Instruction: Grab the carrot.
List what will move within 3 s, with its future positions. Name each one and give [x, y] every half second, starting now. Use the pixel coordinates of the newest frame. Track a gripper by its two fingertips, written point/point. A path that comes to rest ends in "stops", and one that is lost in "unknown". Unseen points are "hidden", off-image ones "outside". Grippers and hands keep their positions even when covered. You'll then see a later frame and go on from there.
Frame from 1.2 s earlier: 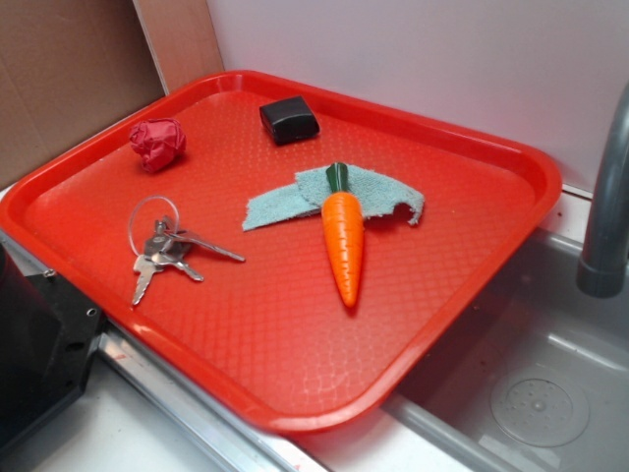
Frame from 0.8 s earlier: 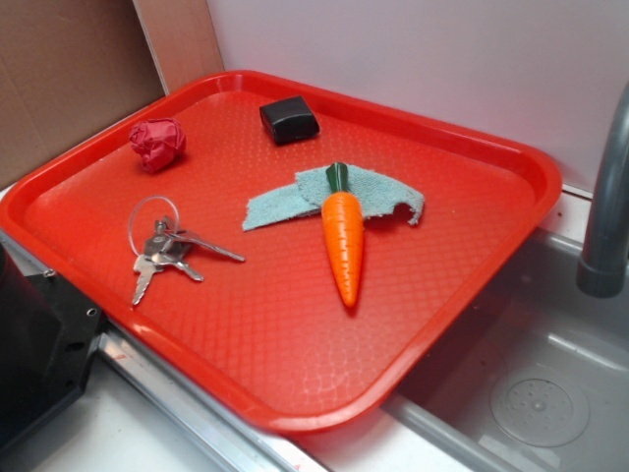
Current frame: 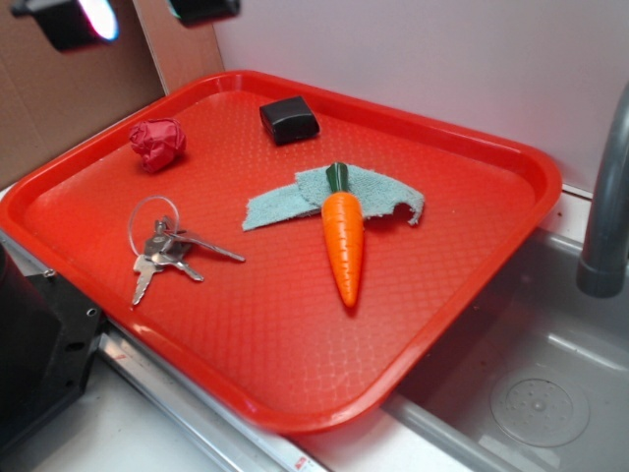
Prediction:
orange toy carrot: [343, 233] [343, 233] [343, 233] [336, 230] [315, 204] [272, 140] [222, 81]
robot's right gripper: [106, 41]/[204, 19] [213, 142]/[308, 113] [277, 220]/[363, 195] [294, 256]/[373, 238] [308, 252]/[364, 239] [264, 162]/[325, 152] [189, 68]/[246, 65]

